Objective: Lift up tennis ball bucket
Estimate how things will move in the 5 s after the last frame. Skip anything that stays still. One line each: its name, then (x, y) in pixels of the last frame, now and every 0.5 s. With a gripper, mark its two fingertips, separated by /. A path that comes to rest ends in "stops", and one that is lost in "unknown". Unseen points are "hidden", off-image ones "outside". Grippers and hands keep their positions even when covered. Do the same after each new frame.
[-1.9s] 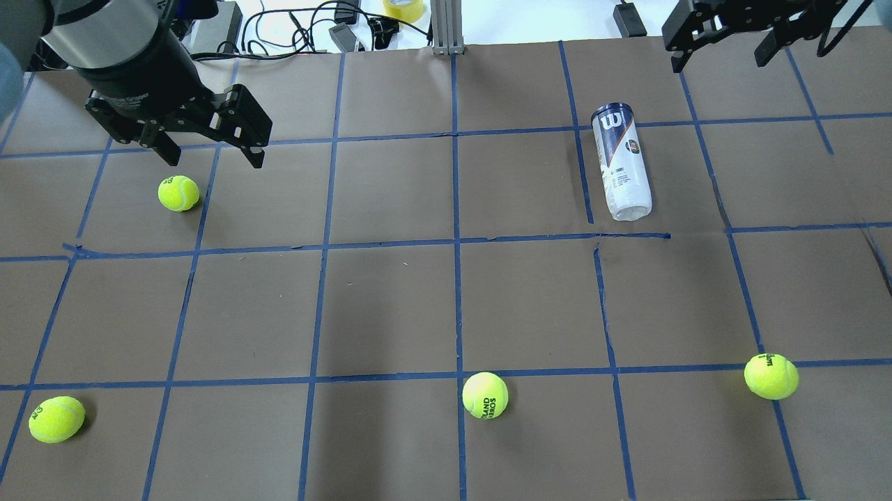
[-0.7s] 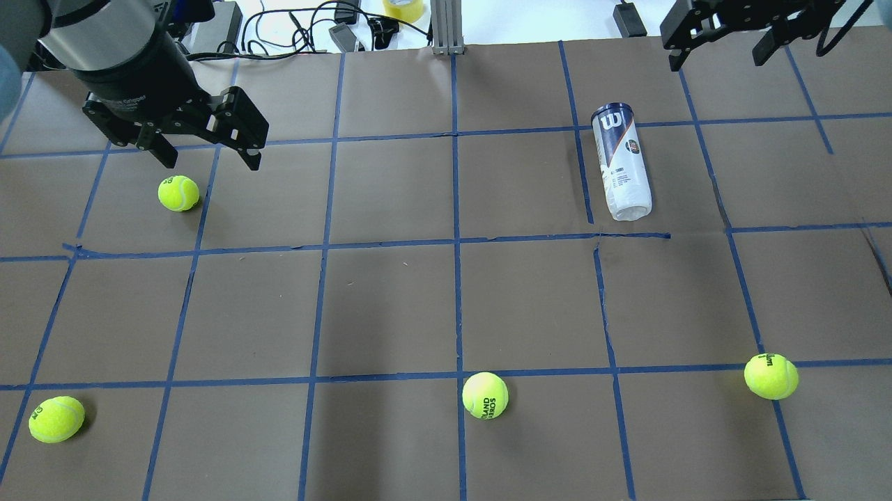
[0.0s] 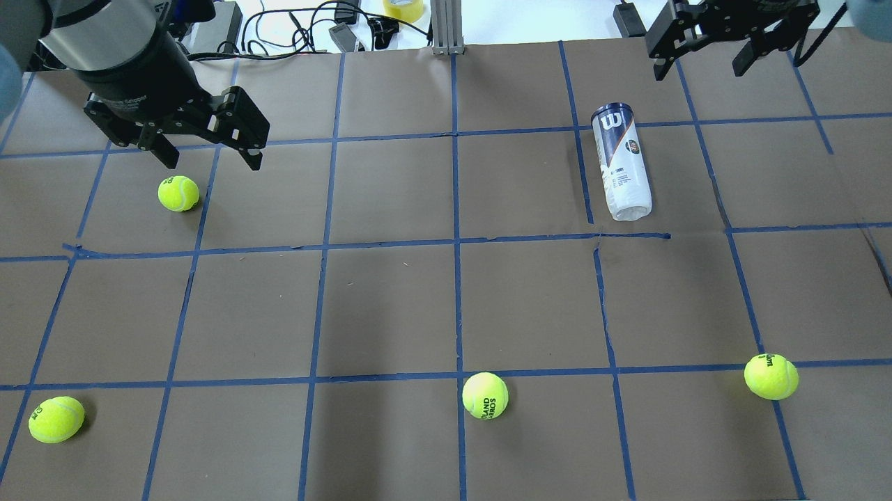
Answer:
white and blue tennis ball can: (622, 161) (622, 161) (622, 161) (622, 161) (622, 161) (623, 161) (625, 156) (611, 144) (605, 142) (601, 137) (568, 131)
robot's right gripper: (661, 73)/(734, 70) (636, 110)/(697, 108) (616, 136)/(669, 134) (604, 154)/(651, 153) (600, 164)/(646, 163) (604, 166)/(643, 164) (608, 161)/(648, 159) (588, 148)/(629, 144) (585, 146)/(626, 141) (586, 139)/(627, 132) (549, 134)/(588, 125)

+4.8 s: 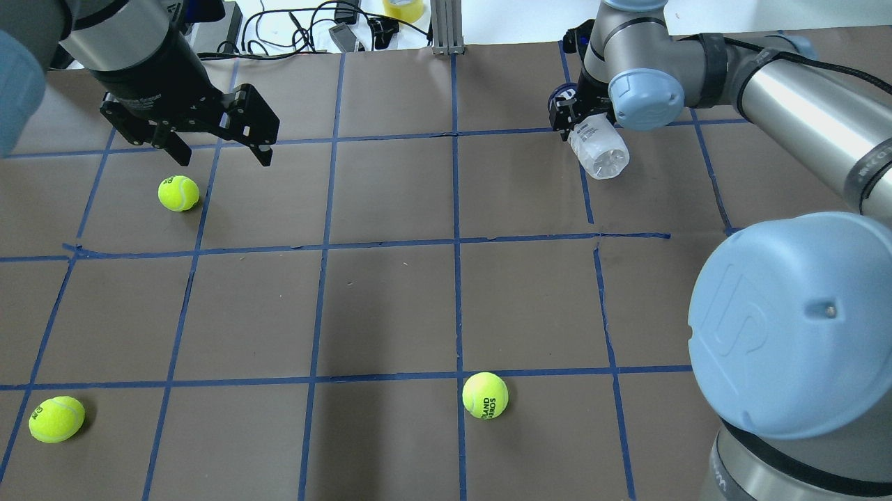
white and blue tennis ball can: (588, 132) (523, 129) (455, 139) (409, 155) (390, 166) (385, 172) (387, 178) (389, 182) (388, 198) stops
robot's right gripper: (567, 135)/(606, 128) (502, 134)/(537, 120) (436, 149)/(465, 126) (398, 176)/(416, 145) (391, 184)/(396, 148) (386, 192)/(388, 156) (388, 197)/(389, 161) (392, 203)/(393, 165) (401, 201)/(403, 159) (463, 153)/(472, 110) (570, 110)/(588, 65)

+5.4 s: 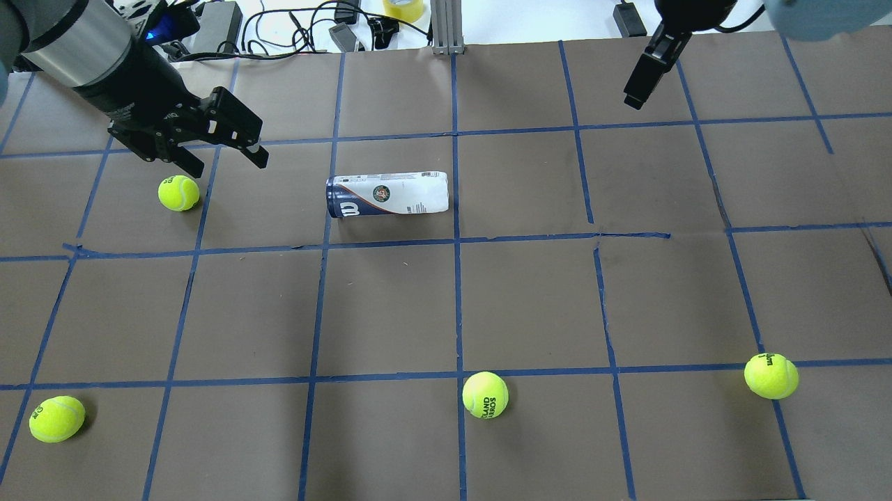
robot's left gripper: (204, 173)/(264, 163) (214, 174)/(268, 164) (229, 179)/(280, 169) (241, 179)/(289, 169) (263, 181)/(307, 171) (287, 185)/(327, 171) (305, 192)/(341, 177) (313, 197)/(347, 182) (324, 197)/(356, 179) (328, 197)/(359, 180) (333, 198)/(363, 180)
robot's right gripper: (632, 103)/(667, 56) (642, 120)/(708, 95) (634, 107)/(711, 109) (627, 113)/(704, 119) stops

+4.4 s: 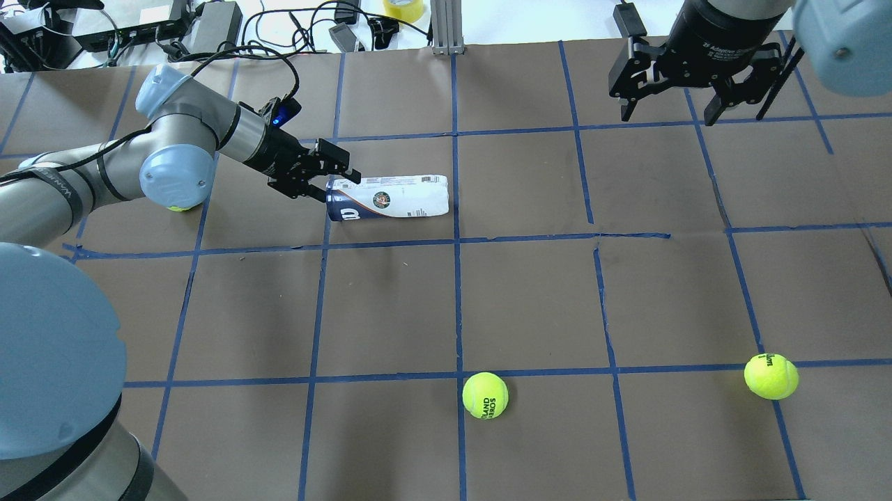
white and blue tennis ball can: (387, 198) (392, 198) (396, 197) (391, 185) (370, 168) (348, 152) (341, 146) stops
robot's left gripper: (328, 197)/(359, 179) (332, 198)/(362, 180) (347, 193)/(364, 182) (349, 179)/(354, 176) (335, 138)/(339, 137) (332, 115)/(332, 115) (346, 115)/(346, 115) (361, 122)/(361, 122) (355, 121)/(376, 126) (335, 109)/(388, 122) (302, 97)/(363, 107)

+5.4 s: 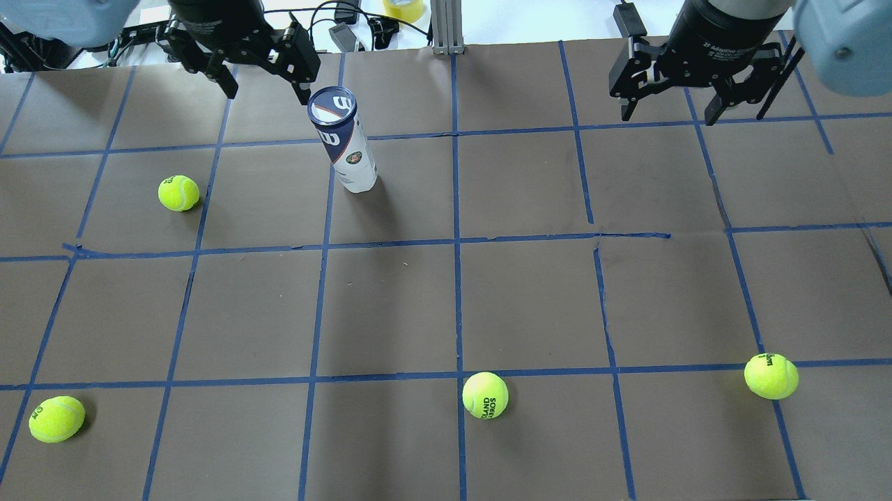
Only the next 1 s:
robot's left gripper: (240, 95)/(306, 99) (190, 136)/(262, 132) (181, 175)/(254, 167)

